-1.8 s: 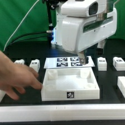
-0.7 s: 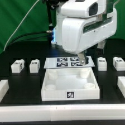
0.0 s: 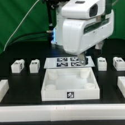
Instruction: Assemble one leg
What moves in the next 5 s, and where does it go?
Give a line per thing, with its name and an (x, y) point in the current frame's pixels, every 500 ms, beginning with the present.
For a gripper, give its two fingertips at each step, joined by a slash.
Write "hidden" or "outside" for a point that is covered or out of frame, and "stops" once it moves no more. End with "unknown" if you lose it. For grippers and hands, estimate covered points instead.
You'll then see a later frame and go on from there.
white square tabletop: (70, 84) (70, 84) (70, 84) (70, 84) (70, 84) (70, 84) (69, 83) (69, 83) (69, 83) (76, 85) (84, 88)
gripper: (85, 64)/(96, 56) (72, 63)/(79, 54) (74, 63)/(78, 55) (73, 66)/(73, 57) (72, 67)/(72, 58) (75, 76)/(74, 65) (74, 75)/(74, 67) (74, 72)/(74, 70) (74, 72)/(74, 70) (80, 73)/(80, 72) (91, 77)/(91, 75)

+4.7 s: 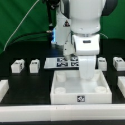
white square tabletop: (80, 87) (86, 89) (93, 90) (95, 92) stops
gripper: (84, 75)/(84, 73) (94, 77)/(94, 76) (98, 79)/(98, 77) (98, 79)/(98, 78) (99, 84)/(97, 73) (99, 83)/(97, 72) (94, 66)/(95, 57) (92, 65)/(96, 57) (87, 64)/(102, 59) (98, 60)/(117, 58) (115, 59)/outside

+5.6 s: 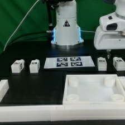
white table leg with tags: (119, 64) (119, 64) (119, 64) (119, 64) (119, 64) (119, 64) (119, 64) (119, 63) (112, 47) (113, 42) (113, 46)
gripper: (112, 58)/outside (113, 59)/outside (112, 64)/outside (113, 65)/outside (113, 66)/outside (112, 67)/outside (116, 66)/(123, 66) (115, 65)/(123, 64) (109, 46)/(117, 46) (110, 43)/(119, 43) (110, 45)/(119, 44)

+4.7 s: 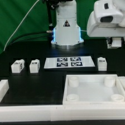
white table leg with tags: (114, 43) (112, 48) (110, 53) (109, 57) (108, 61) (105, 67) (112, 71) (115, 73) (119, 77) (120, 79) (120, 81)
gripper: (112, 43)/(121, 43) (109, 45)/(118, 44) (106, 49)/(116, 47) (99, 50)/(109, 49) (104, 57)/(115, 54) (101, 59)/(112, 58) (107, 62)/(118, 60) (109, 64)/(120, 62) (114, 67)/outside (115, 70)/outside (115, 73)/outside

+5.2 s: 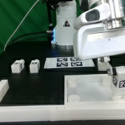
white table leg with tags: (120, 83) (121, 86) stops
gripper: (115, 75)/outside (116, 77)/outside (111, 78)/outside (110, 77)/outside (108, 74)/outside (112, 73)/outside (105, 75)/outside (106, 78)/outside (105, 81)/outside (113, 79)/(124, 76) (113, 79)/(124, 77)

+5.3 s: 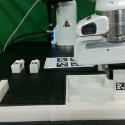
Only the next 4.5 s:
gripper: (113, 78)/outside (116, 77)/outside (116, 76)/outside (110, 77)/outside (108, 81)/outside (109, 84)/outside (115, 82)/outside (114, 82)/outside (115, 80)/outside (119, 79)/outside

